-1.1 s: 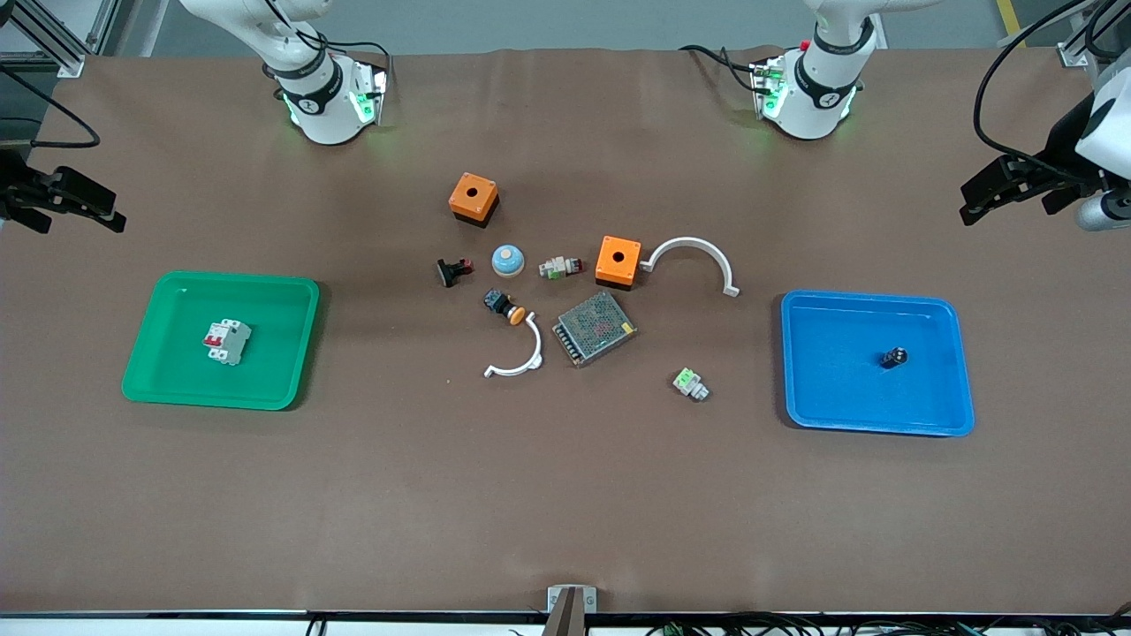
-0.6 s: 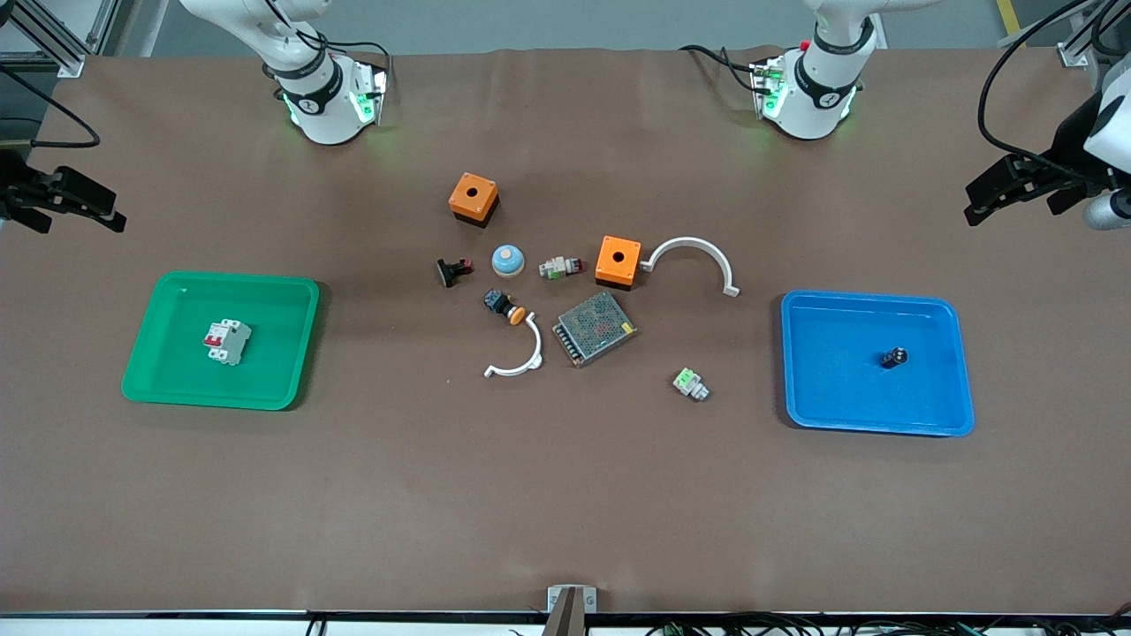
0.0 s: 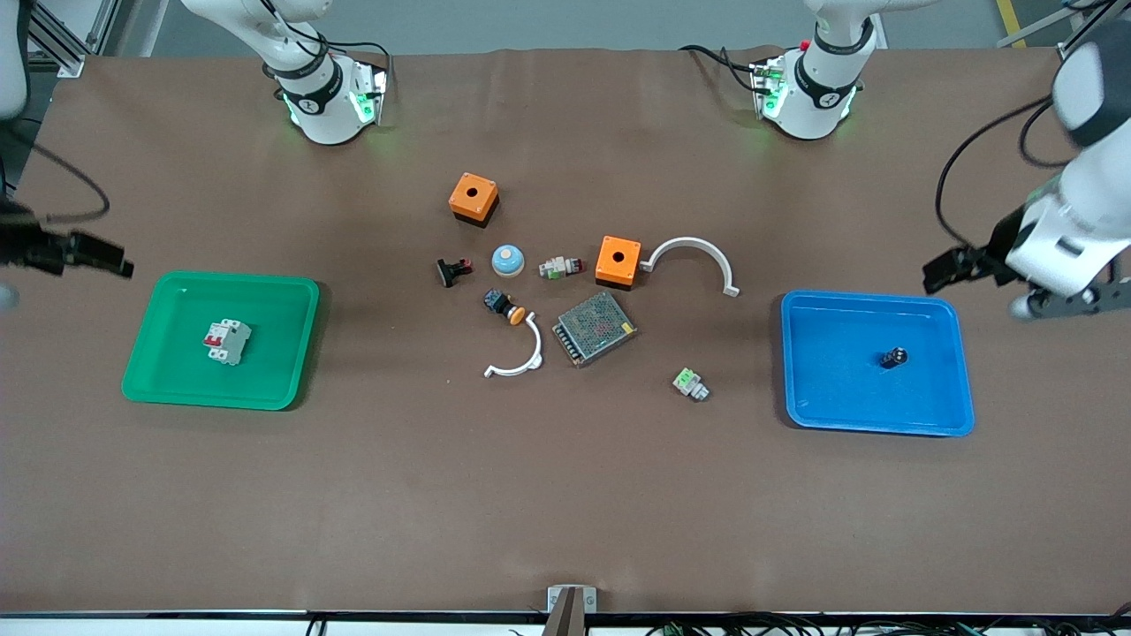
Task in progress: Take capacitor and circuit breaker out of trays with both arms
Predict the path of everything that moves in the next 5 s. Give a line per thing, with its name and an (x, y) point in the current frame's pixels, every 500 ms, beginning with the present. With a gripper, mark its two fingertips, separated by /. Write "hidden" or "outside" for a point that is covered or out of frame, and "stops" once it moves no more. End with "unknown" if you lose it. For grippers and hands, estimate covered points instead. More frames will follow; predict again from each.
white circuit breaker with red switch: (226, 341) (226, 341) (226, 341) (226, 341) (233, 340) (261, 335) (353, 337) (432, 341) (459, 343) (470, 343) (470, 343)
small black capacitor: (892, 357) (892, 357) (892, 357) (892, 357) (889, 353) (876, 336) (826, 326) (751, 328) (710, 328) (693, 323) (695, 318)
robot's left gripper: (930, 288)/(994, 280) (912, 349)/(961, 336) (897, 363)/(938, 352) (884, 362)/(918, 352) (884, 362)/(902, 357) (875, 346)/(891, 341) (823, 326)/(839, 320) (743, 328)/(758, 321) (694, 325)/(708, 316) (685, 326)/(703, 315) (702, 367)/(743, 344)
robot's right gripper: (65, 268)/(129, 270) (89, 325)/(142, 333) (175, 339)/(218, 347) (199, 339)/(237, 345) (221, 342)/(239, 345) (226, 338)/(246, 338) (347, 334)/(368, 337) (436, 339)/(454, 343) (454, 341)/(472, 346) (459, 341)/(488, 347) (397, 361)/(447, 366)

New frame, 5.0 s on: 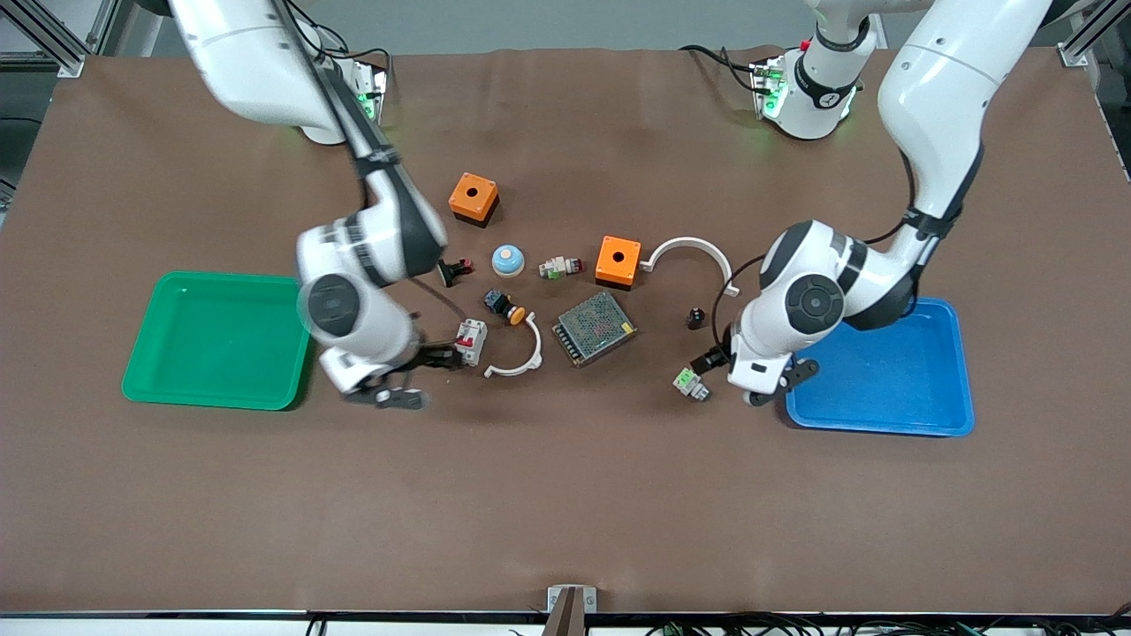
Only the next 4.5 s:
robot's left gripper: (701, 366)/(742, 344) (755, 391)/(808, 375) (866, 377)/(933, 369) (911, 352)/(985, 340) (971, 270)/(1053, 264) (990, 208)/(1070, 200) (970, 206)/(1050, 200) (957, 201)/(1035, 197) (956, 193)/(1034, 191) (949, 193)/(1027, 191)
robot's right gripper: (400, 361)/(449, 366) (220, 346)/(277, 347) (101, 319)/(162, 320) (65, 318)/(130, 320) (71, 298)/(135, 300) (62, 246)/(128, 246) (58, 228)/(124, 229) stops

